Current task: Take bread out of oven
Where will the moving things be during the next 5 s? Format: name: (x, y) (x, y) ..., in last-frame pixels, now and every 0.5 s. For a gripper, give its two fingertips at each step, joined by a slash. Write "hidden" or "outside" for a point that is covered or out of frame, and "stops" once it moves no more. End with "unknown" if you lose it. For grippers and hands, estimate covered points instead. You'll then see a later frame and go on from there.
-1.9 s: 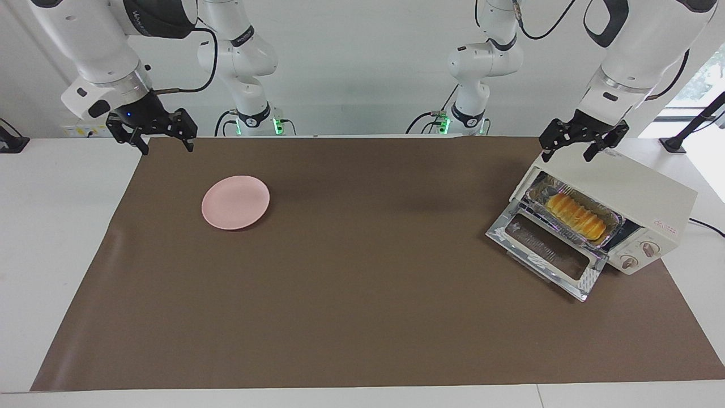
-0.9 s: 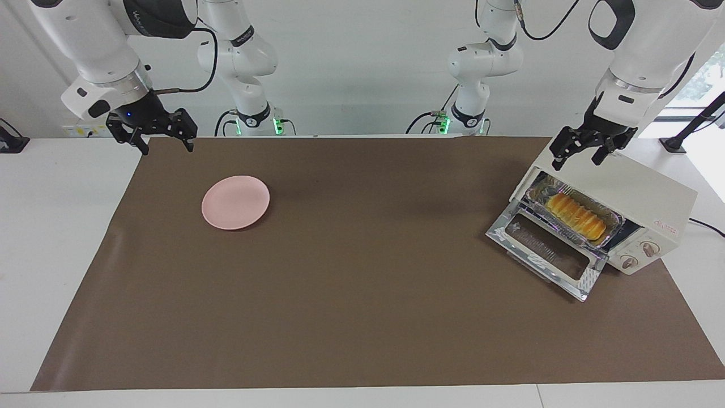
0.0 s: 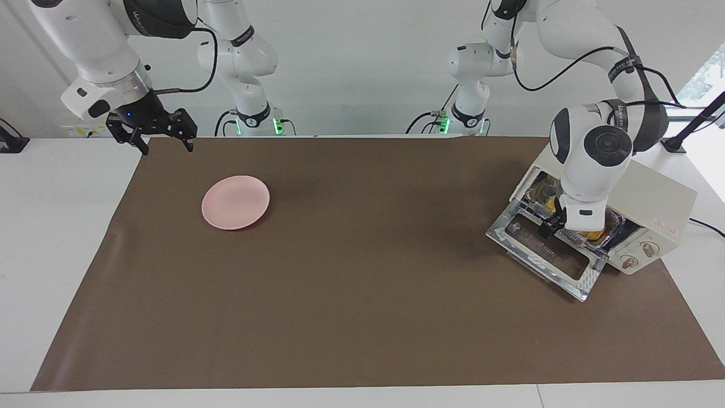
foil tray: (573, 213) (573, 213) (573, 213) (574, 223) (555, 242) (474, 249) (384, 244) (361, 240) stops
yellow ridged bread loaf: (575, 215) (575, 215) (575, 215) (574, 226) (553, 247) (472, 256) (382, 251) (360, 247) stops
robot's left gripper: (548, 237)/(574, 216) (539, 240)/(563, 219) (528, 235)/(548, 215) (530, 229)/(537, 222) (518, 234)/(519, 234) (420, 231)/(420, 231) (349, 223)/(350, 224) (339, 219)/(344, 219) (348, 223)/(381, 218) (498, 206)/(532, 197) (535, 161)/(572, 156)
robot's right gripper: (148, 152)/(189, 149) (148, 152)/(189, 149) (148, 152)/(189, 149) (148, 152)/(189, 149) (148, 151)/(190, 149) (146, 151)/(187, 149) (145, 151)/(187, 149) (145, 151)/(187, 149) (150, 152)/(192, 149) (224, 174)/(262, 176) (296, 210)/(329, 217)

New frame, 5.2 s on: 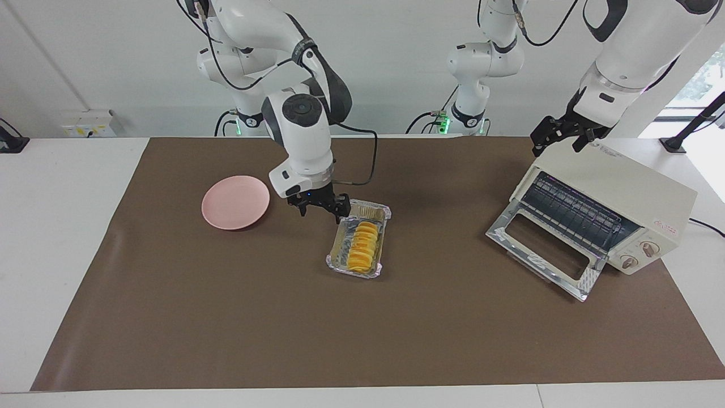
foil tray: (359, 238) (359, 238) (359, 238) (354, 238) (347, 242) (314, 253) (246, 277) (237, 283) stops
yellow ridged bread loaf: (362, 246) (362, 246) (362, 246) (357, 246) (348, 250) (316, 262) (252, 286) (244, 291) stops
robot's right gripper: (308, 216)/(339, 224) (318, 231)/(348, 239) (322, 237)/(340, 242) (333, 239)/(334, 239) (323, 239)/(323, 240) (249, 261)/(250, 261) (221, 282)/(221, 282) (212, 289)/(213, 289) (207, 291)/(219, 291) (194, 282)/(230, 280) (211, 281)/(247, 280)

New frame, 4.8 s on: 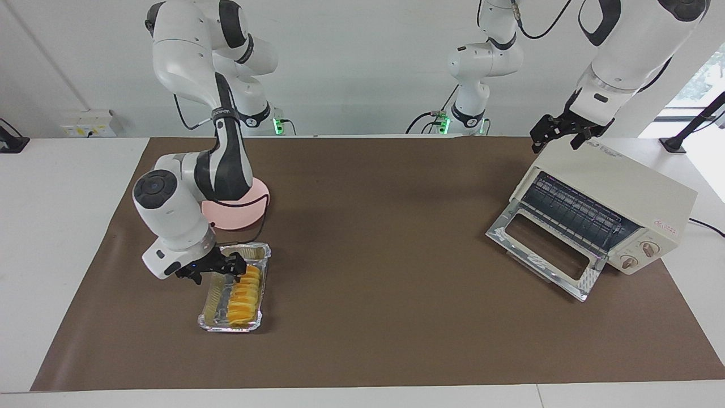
yellow ridged bread loaf: (244, 295) (244, 295) (242, 295) (237, 298) (234, 295) (227, 270) (231, 222) (236, 206) (239, 201) (245, 201) (246, 202)
robot's right gripper: (205, 281)/(241, 280) (217, 285)/(252, 284) (228, 288)/(248, 287) (234, 288)/(237, 288) (232, 284)/(235, 284) (225, 261)/(228, 261) (230, 212)/(234, 212) (237, 192)/(240, 192) (241, 192)/(244, 192) (237, 193)/(248, 193) (224, 190)/(254, 191)

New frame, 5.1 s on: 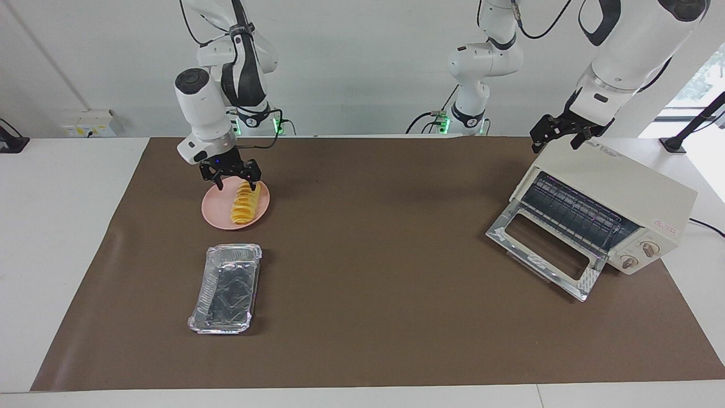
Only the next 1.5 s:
robot's right gripper: (221, 187)/(252, 188) (188, 168)/(225, 166) (164, 138)/(205, 134) (157, 141)/(199, 137)

